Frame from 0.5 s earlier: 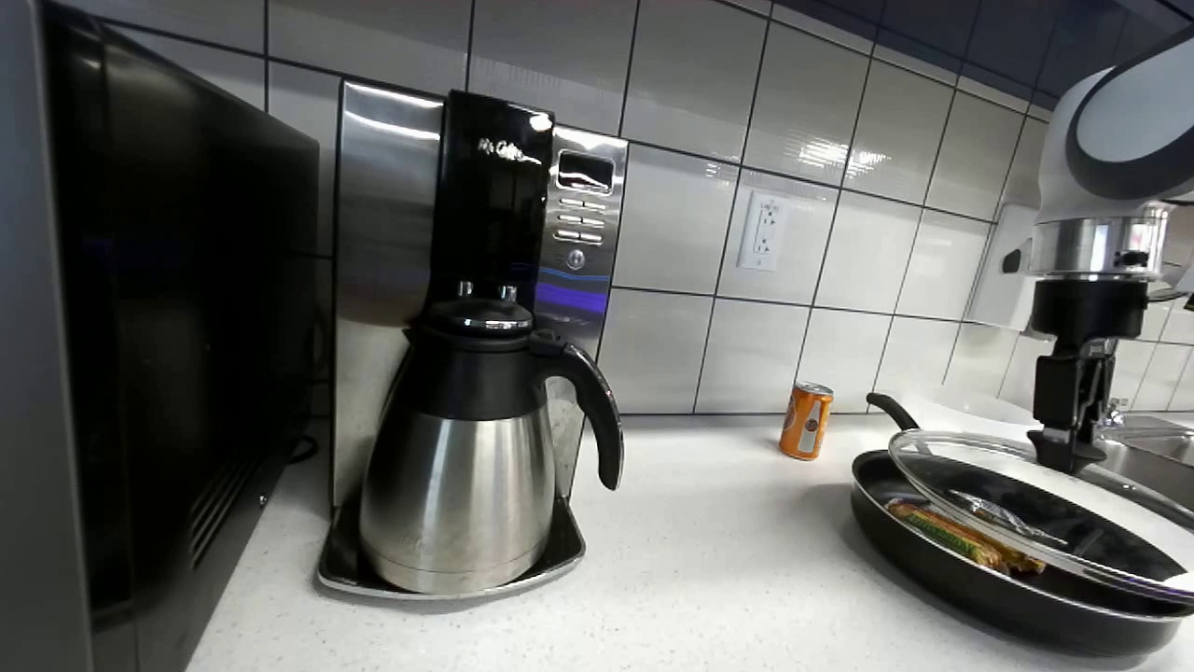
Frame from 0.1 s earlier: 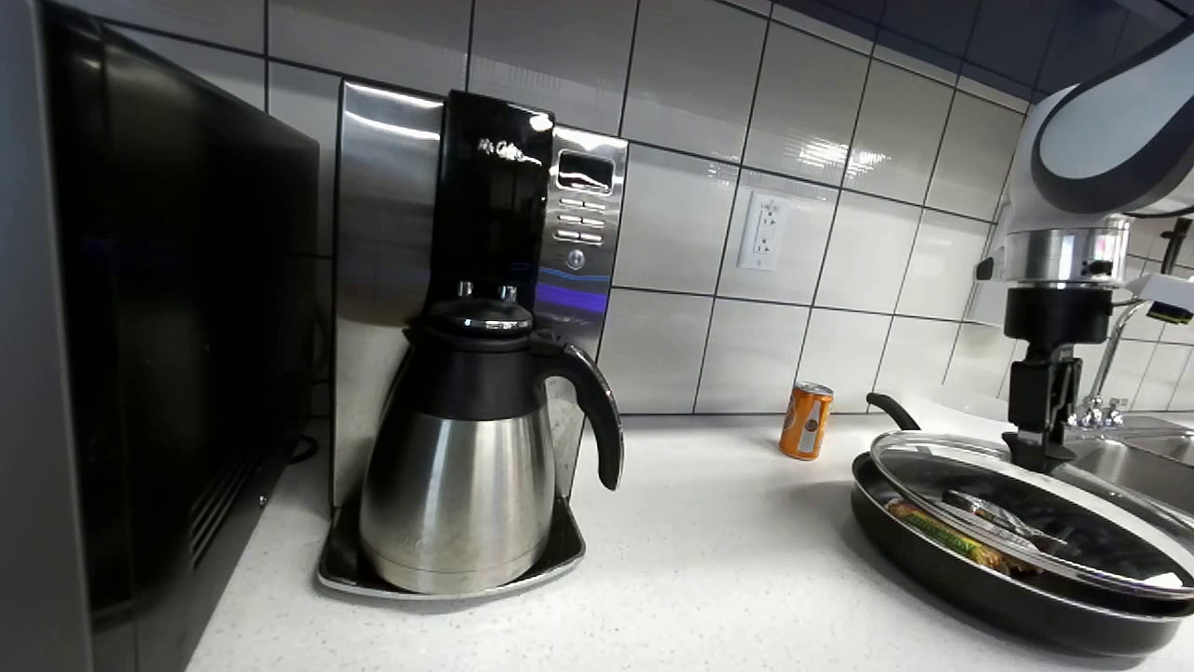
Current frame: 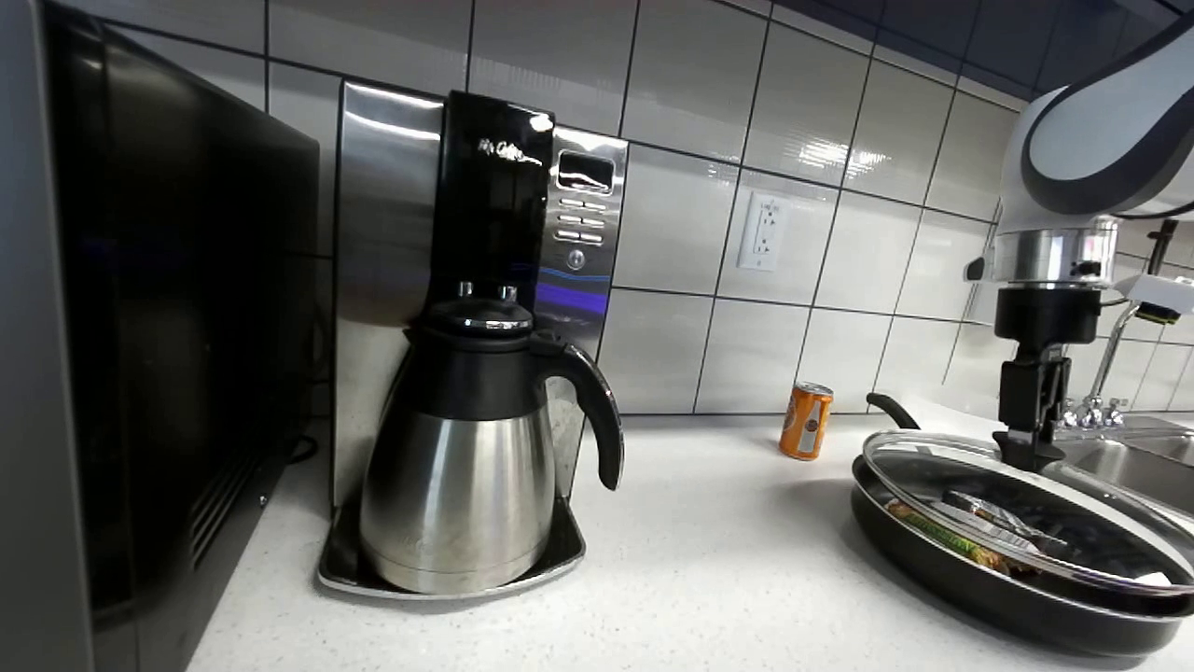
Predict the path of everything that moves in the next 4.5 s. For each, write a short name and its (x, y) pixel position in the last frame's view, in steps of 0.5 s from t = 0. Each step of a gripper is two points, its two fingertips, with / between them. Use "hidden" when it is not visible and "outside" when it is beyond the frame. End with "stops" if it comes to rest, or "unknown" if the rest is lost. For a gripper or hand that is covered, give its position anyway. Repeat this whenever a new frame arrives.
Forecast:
gripper: (1034, 456)/(1023, 467) (1014, 464)/(1003, 476) (1021, 471)/(1010, 482) (1023, 474)/(1012, 486) (1024, 455)/(1006, 470) (1023, 425)/(1005, 439) (1021, 398)/(1004, 412) (1038, 401)/(1017, 416) (1051, 403)/(1019, 418) (1054, 403)/(1021, 418)

